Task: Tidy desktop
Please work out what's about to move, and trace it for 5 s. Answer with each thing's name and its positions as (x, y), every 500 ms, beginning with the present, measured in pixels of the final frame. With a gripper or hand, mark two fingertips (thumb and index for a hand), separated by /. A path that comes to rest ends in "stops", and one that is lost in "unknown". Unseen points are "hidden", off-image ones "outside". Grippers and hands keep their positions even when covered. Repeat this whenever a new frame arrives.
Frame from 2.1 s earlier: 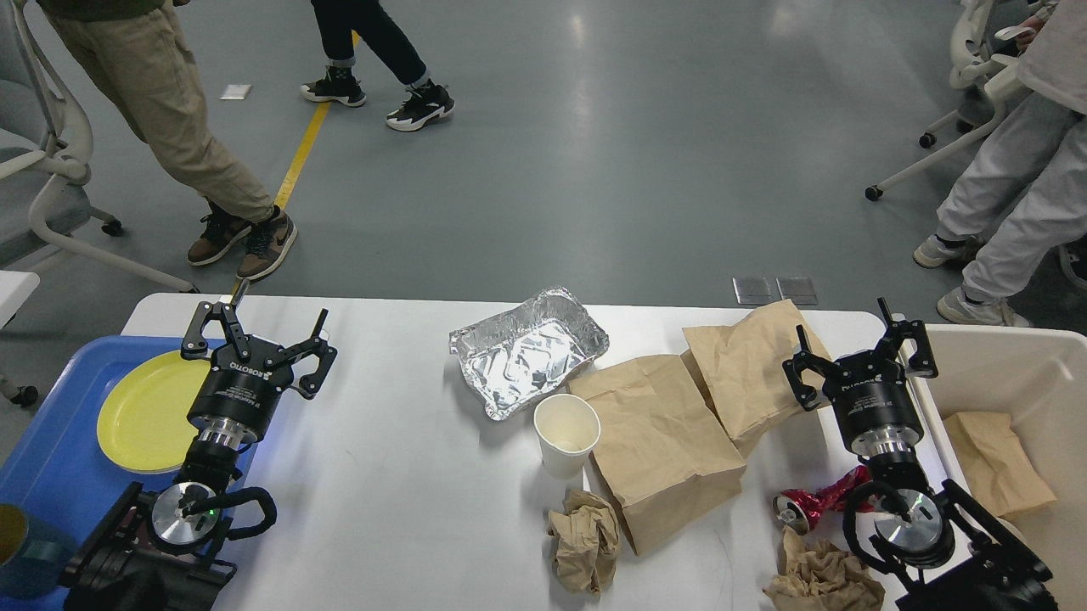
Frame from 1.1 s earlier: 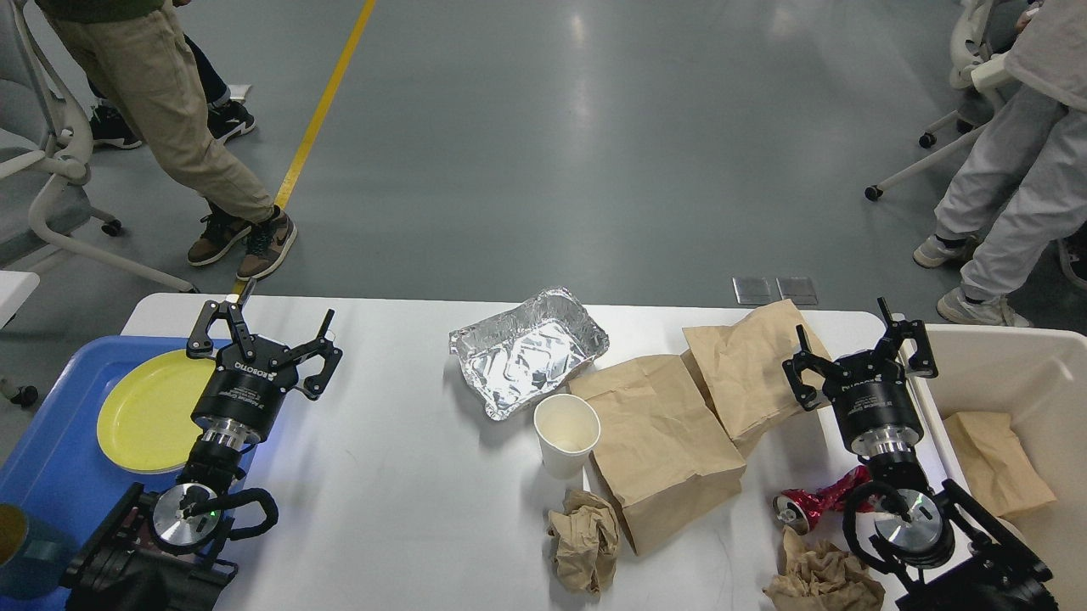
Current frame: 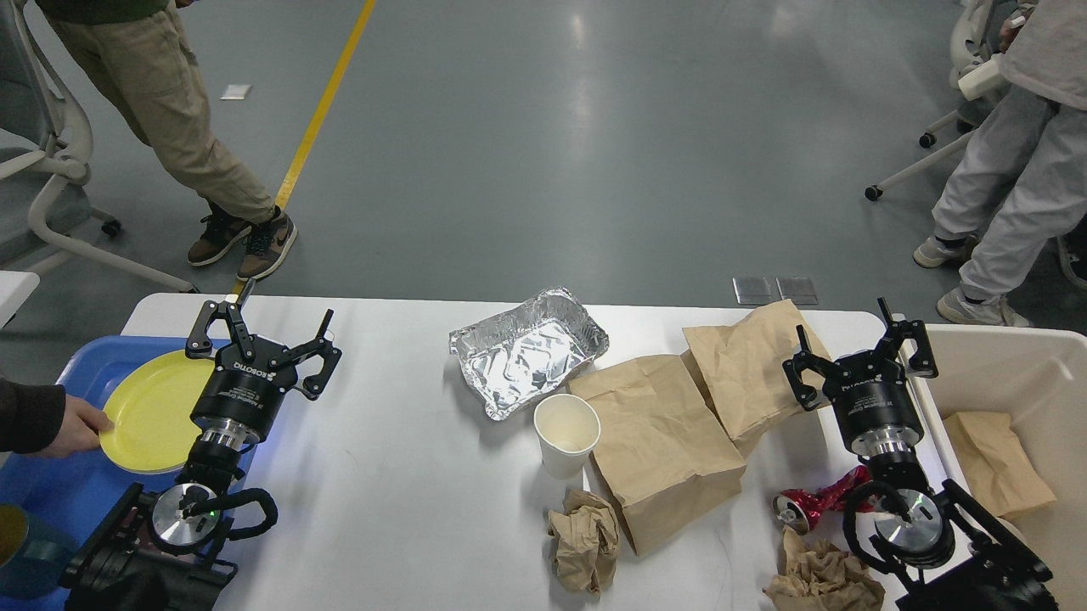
yellow plate: (172, 409) (160, 404) (226, 410) (324, 415) (343, 416) stops
pink mug: hidden hidden hidden hidden (161, 563) (299, 574) stops
human hand: (110, 424)/(102, 440) (92, 414)/(88, 428) (88, 455)/(66, 478) (97, 513)/(51, 547) (125, 563)/(110, 595) (285, 584)/(251, 604) outside outside outside outside outside
robot's left gripper: (258, 281)/(327, 309) (258, 280)/(327, 309) (258, 280)/(327, 309) (258, 281)/(327, 309) (258, 281)/(327, 309) (258, 280)/(327, 309) (258, 280)/(327, 309) (265, 283)/(333, 313) (312, 221)/(343, 282) (329, 90)/(318, 158) (373, 156)/(302, 165)

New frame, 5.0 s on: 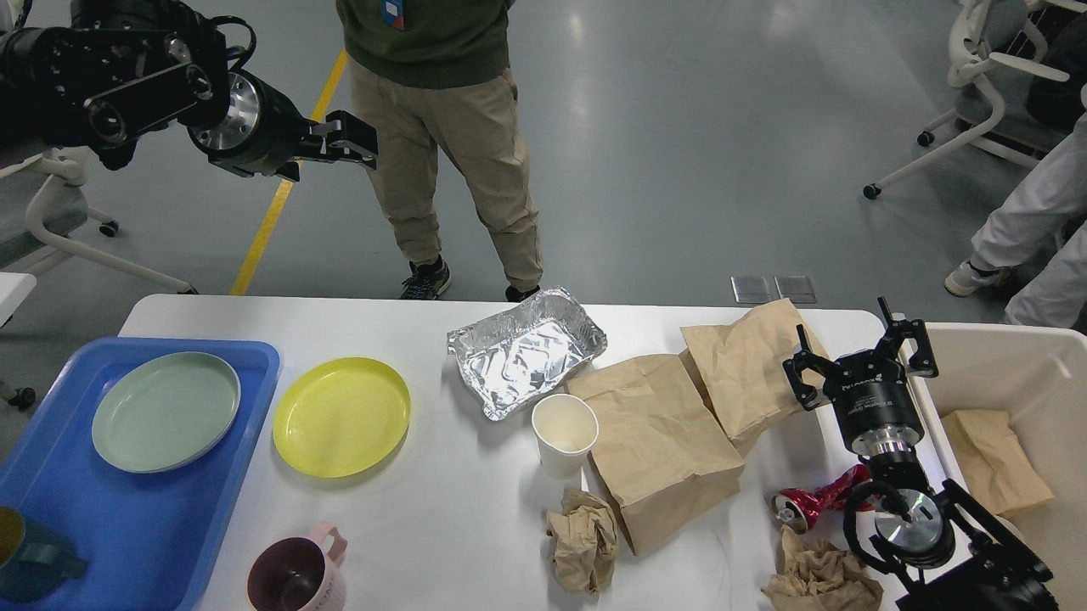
robot's left gripper: (372, 150)/(303, 164) (407, 313)/(336, 293) (387, 308)/(315, 282) (397, 320)/(326, 294) (404, 362)/(335, 337) (402, 359)/(333, 335) (393, 396)/(323, 370) (384, 430)/(311, 402) (440, 438)/(366, 424) (361, 522)/(285, 498) (288, 571)/(212, 546)

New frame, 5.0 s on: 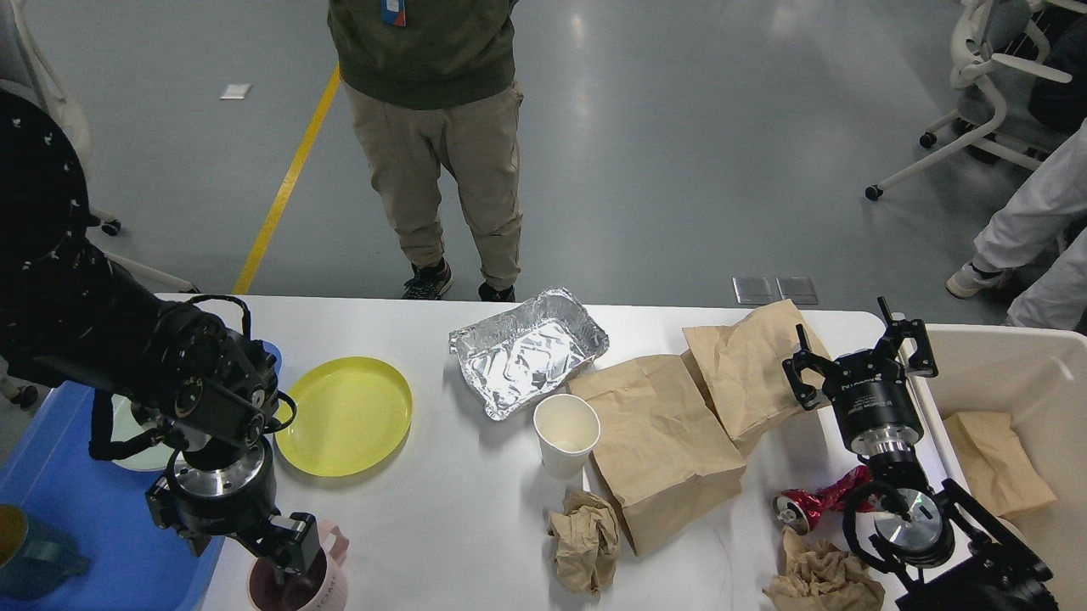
pink mug: (297, 574) (297, 574) (297, 574) (296, 574) (284, 578) (284, 560) (134, 499) (149, 497) (148, 487) (131, 400) (72, 376)
robot's left gripper: (292, 567)/(215, 542) (270, 584)/(195, 564) (281, 583)/(208, 567) (278, 578)/(219, 565) (250, 580)/(250, 580) (261, 556)/(261, 556) (95, 496)/(95, 496) (117, 496)/(117, 496) (115, 493)/(115, 493) (95, 402)/(95, 402) (30, 380)/(30, 380)

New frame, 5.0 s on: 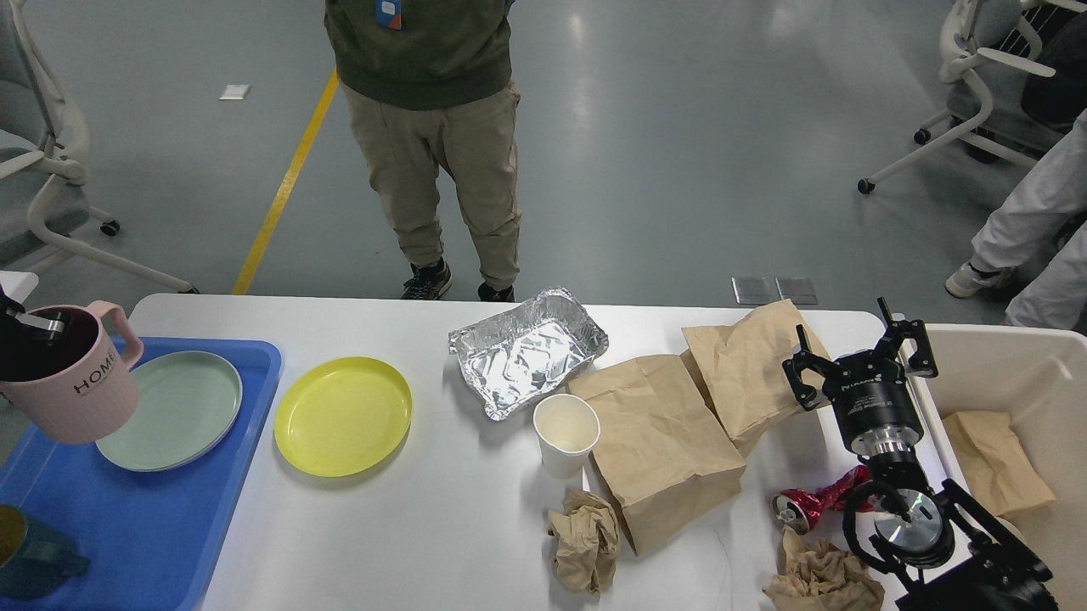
pink mug: (71, 372) (76, 459) (104, 529) (112, 541) (119, 552) stops
robot's left gripper: (33, 382)/(33, 382) (19, 452)/(19, 452) (67, 536)/(66, 536) (97, 552)/(84, 554) (91, 549)/(48, 555) (89, 508)/outside (199, 410)/(118, 452) (256, 413)/(210, 474) (278, 415)/(240, 476) (310, 435)/(288, 477) (298, 465)/(298, 465)

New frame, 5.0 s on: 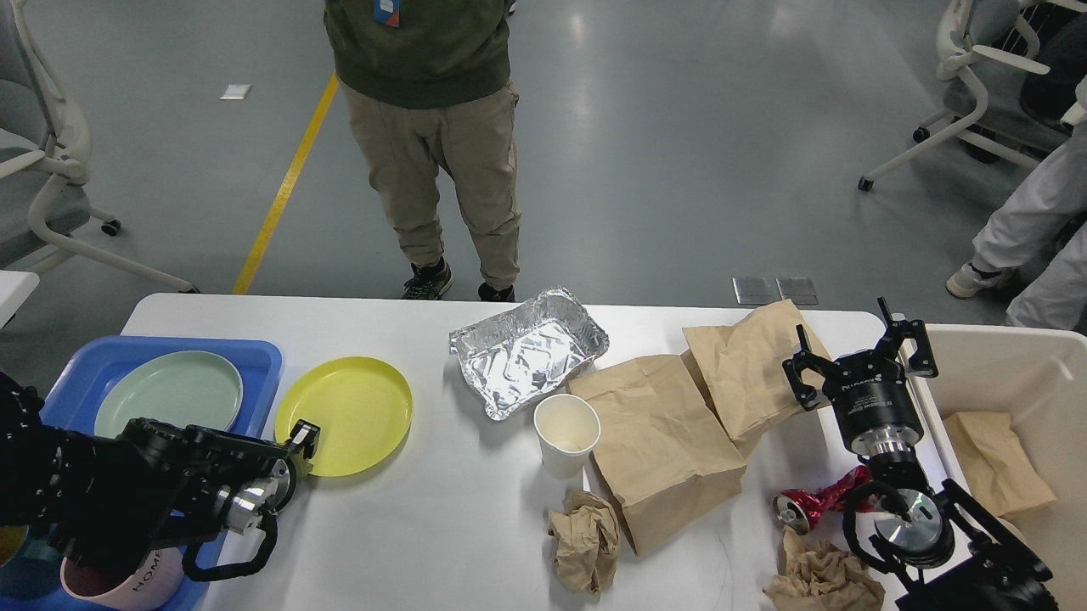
yellow plate: (343, 416) (346, 407) (212, 375) (156, 383) (153, 390) (155, 401) (168, 407) stops
robot's left gripper: (298, 465)/(298, 465) (303, 461)/(303, 461) (136, 375)/(136, 375) (68, 418)/(68, 418) (81, 427)/(79, 429) (103, 412)/(45, 463) (86, 403)/(24, 459) (54, 268)/(14, 335) (182, 143)/(195, 216) (185, 95)/(243, 156) (232, 115)/(296, 161)

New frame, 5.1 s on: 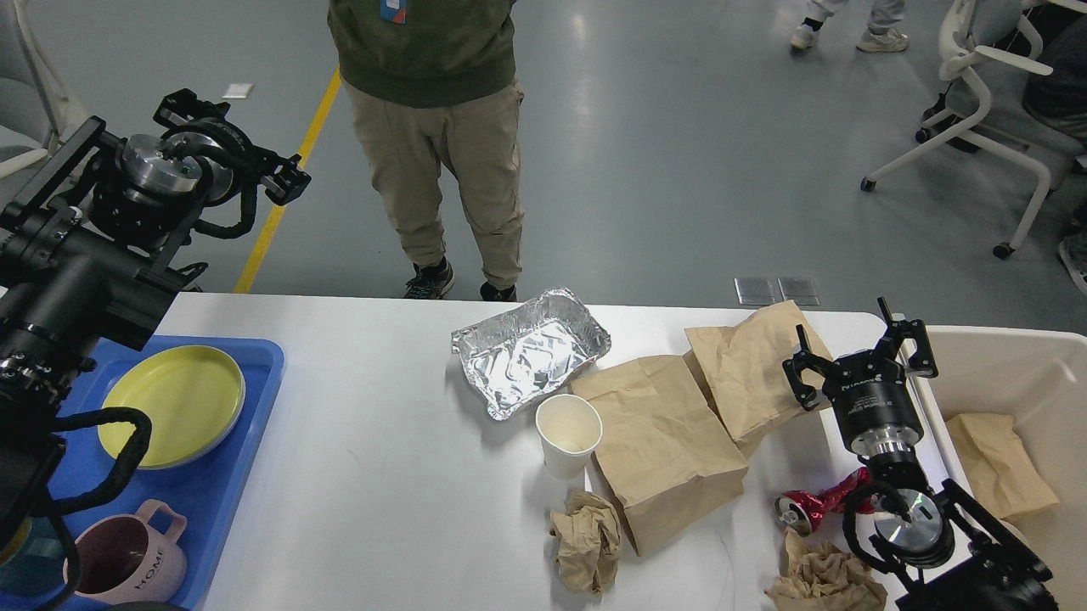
robot's left gripper: (235, 119)/(298, 164) (279, 160)/(337, 202) (326, 273)/(377, 311) (343, 267)/(395, 305) (346, 238)/(397, 281) (330, 238)/(381, 282) (322, 253)/(372, 297) (326, 256)/(378, 297) (311, 244)/(369, 281) (276, 244)/(342, 270) (272, 243)/(339, 269)

